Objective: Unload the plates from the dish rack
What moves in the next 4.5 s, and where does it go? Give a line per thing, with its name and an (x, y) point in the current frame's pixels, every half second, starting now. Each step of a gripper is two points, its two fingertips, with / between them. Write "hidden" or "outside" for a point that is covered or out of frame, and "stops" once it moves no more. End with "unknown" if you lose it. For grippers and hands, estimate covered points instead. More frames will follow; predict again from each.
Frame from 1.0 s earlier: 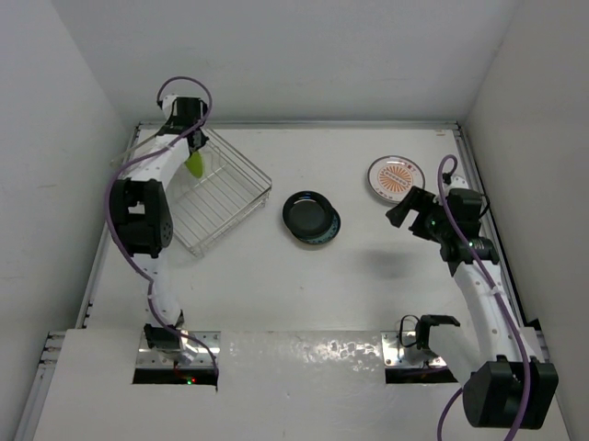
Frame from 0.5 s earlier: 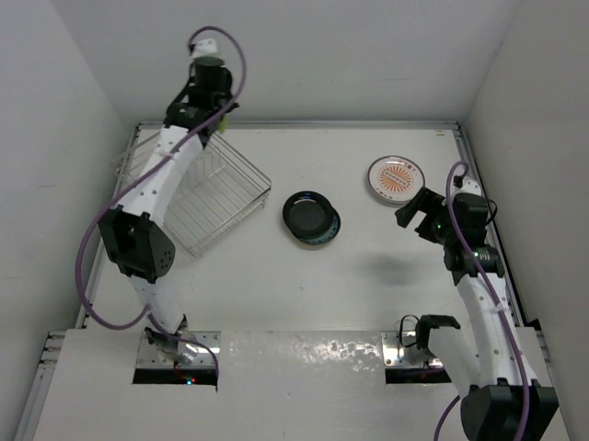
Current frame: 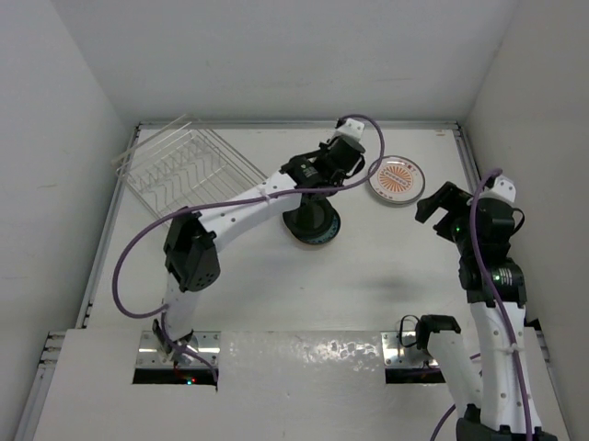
green plate: hidden (316, 192) (314, 197) (308, 208) (305, 209) (299, 208) (307, 216) stops
robot's left gripper: (329, 169)/(332, 171) (323, 194)/(326, 196) (319, 195)/(325, 198) (309, 197)/(331, 208) (301, 191)/(330, 203) (293, 189)/(323, 201) (299, 195)/(328, 208) (278, 204)/(310, 211) (210, 188)/(245, 176) (170, 203)/(209, 190)
robot's right gripper: (421, 201)/(454, 218) (418, 206)/(450, 222) (414, 207)/(446, 222) (414, 207)/(446, 222) (413, 207)/(445, 222) (413, 207)/(445, 221) (413, 207)/(445, 221) (408, 208)/(440, 221) (413, 218)/(449, 226) (405, 226)/(443, 225)

